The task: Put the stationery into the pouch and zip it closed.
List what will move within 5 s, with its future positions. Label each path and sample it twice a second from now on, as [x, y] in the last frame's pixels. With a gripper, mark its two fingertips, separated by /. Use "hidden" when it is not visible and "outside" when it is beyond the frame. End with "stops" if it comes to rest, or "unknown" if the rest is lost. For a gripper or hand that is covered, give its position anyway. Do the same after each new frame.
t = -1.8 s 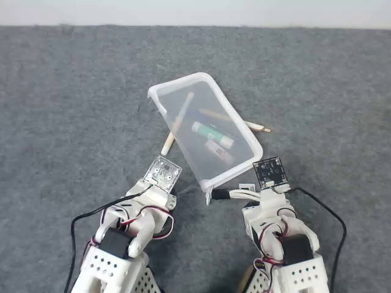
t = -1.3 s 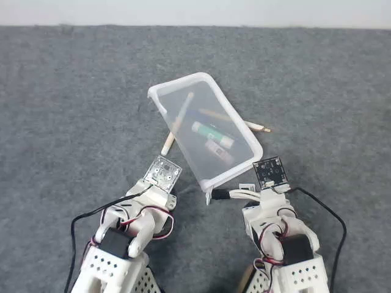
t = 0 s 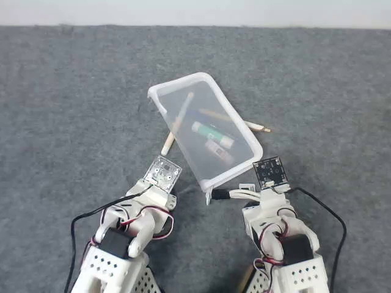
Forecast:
left gripper: [158, 180]/[161, 181] [158, 180]/[161, 181] [158, 180]/[161, 181] [154, 178]/[157, 179] [116, 166]/[120, 166] [110, 165]/[121, 166] [109, 165]/[142, 166] [109, 165]/[142, 166] [108, 165]/[141, 165] [106, 165]/[138, 164] [103, 165]/[134, 162]
right gripper: [261, 181]/[265, 180] [261, 181]/[265, 180] [261, 181]/[265, 180] [276, 178]/[280, 178] [277, 173]/[281, 172] [249, 183]/[255, 179] [216, 197]/[228, 185] [221, 200]/[233, 187] [222, 199]/[232, 188] [218, 193]/[225, 186] [214, 187]/[218, 184]

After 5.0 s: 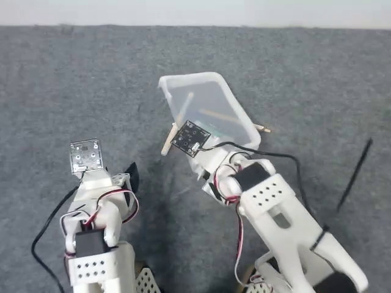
translucent white mesh zipper pouch: [208, 122] [204, 117] [204, 119] [205, 120] [205, 122] [200, 123] [177, 122] [166, 121] [174, 123] [186, 127] [180, 126]
left gripper: [103, 165]/[134, 162] [101, 167]/[150, 165] [116, 157]/[166, 162] [132, 151]/[182, 161] [143, 147]/[190, 160] [141, 147]/[173, 156] [127, 149]/[138, 152] [116, 148]/[129, 150] [117, 145]/[137, 150] [123, 144]/[147, 150] [123, 146]/[129, 146]
right gripper: [214, 187]/[218, 184] [198, 169]/[202, 166] [198, 171]/[202, 168] [200, 175]/[204, 171] [199, 179]/[203, 176] [196, 183]/[200, 179] [200, 176]/[204, 172] [207, 167]/[211, 164] [209, 168]/[213, 165] [209, 174]/[213, 170] [209, 177]/[213, 173]

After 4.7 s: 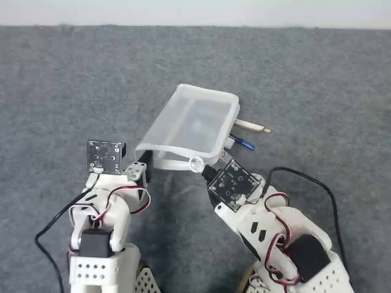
translucent white mesh zipper pouch: [191, 128] [170, 124] [151, 121] [145, 121] [144, 116] [144, 111] [127, 113] [109, 115] [98, 113] stops
left gripper: [125, 143]/[150, 150] [120, 145]/[127, 145] [111, 142]/[117, 141] [102, 132]/[107, 132] [100, 118]/[106, 118] [99, 104]/[104, 104] [78, 113]/[82, 112] [56, 121]/[61, 120] [42, 126]/[46, 125] stops
right gripper: [209, 176]/[213, 173] [212, 174]/[226, 162] [217, 169]/[245, 146] [218, 167]/[245, 145] [221, 166]/[247, 146] [224, 164]/[249, 146] [219, 154]/[243, 138] [213, 144]/[237, 130] [206, 138]/[229, 124] [205, 140]/[225, 126] [206, 140]/[223, 127]

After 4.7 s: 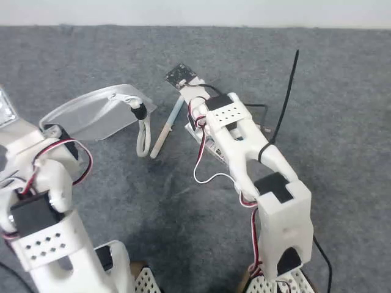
green and white glue stick: hidden hidden hidden hidden hidden [214, 145] [217, 148] [219, 150] hidden hidden [201, 113]
small pencil lead case: [219, 152] [218, 153] [217, 153] [216, 154] [217, 159] [219, 164] [222, 168] stops
left gripper: [42, 126]/[46, 125] [42, 126]/[46, 125] [42, 126]/[46, 125] [42, 126]/[46, 125] [38, 128]/[43, 126] [41, 127]/[46, 125] [50, 123]/[54, 121] stops
right gripper: [205, 140]/[224, 126] [206, 141]/[223, 127] [206, 141]/[221, 129] [206, 142]/[219, 130] [208, 145]/[219, 135] [209, 148]/[219, 140] [211, 150]/[221, 143] [212, 147]/[223, 141] [212, 139]/[223, 134] [211, 132]/[224, 126] [199, 120]/[213, 115]

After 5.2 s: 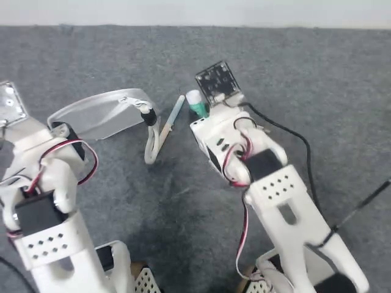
translucent white mesh zipper pouch: [104, 115] [107, 115] [110, 116] [113, 116] stops
green and white glue stick: [201, 113] [179, 113] [157, 112] [137, 111] [124, 106] [118, 109] [118, 120] [114, 124] [110, 125] [106, 127] [105, 127]
left gripper: [50, 123]/[54, 121] [55, 122]/[59, 120] [60, 121]/[64, 119] [64, 120]/[68, 118] stops
right gripper: [194, 115]/[208, 110] [170, 114]/[185, 106] [146, 114]/[163, 102] [125, 112]/[143, 98] [113, 107]/[131, 94] [109, 112]/[125, 99] [109, 123]/[127, 102] [118, 125]/[137, 104] [129, 126]/[149, 106] [140, 126]/[161, 108] [169, 114]/[192, 99]

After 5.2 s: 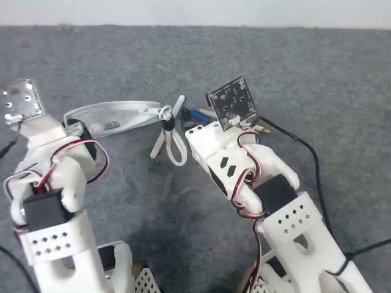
translucent white mesh zipper pouch: [112, 118] [106, 117] [103, 116] [100, 116] stops
blue and black marker pen: [222, 130] hidden [222, 130] [222, 130] [222, 130] [222, 130] [222, 130] [221, 131] [218, 133] [214, 137] [212, 143]
left gripper: [64, 120]/[68, 118] [57, 123]/[62, 121] [54, 124]/[59, 122] [50, 125]/[54, 123] stops
right gripper: [183, 107]/[207, 94] [193, 100]/[218, 88] [203, 104]/[228, 94] [209, 118]/[232, 108] [208, 127]/[229, 116] [206, 131]/[226, 119] [208, 131]/[222, 121] [208, 132]/[218, 124] [209, 133]/[216, 127] [208, 135]/[213, 130] [206, 140]/[211, 136]

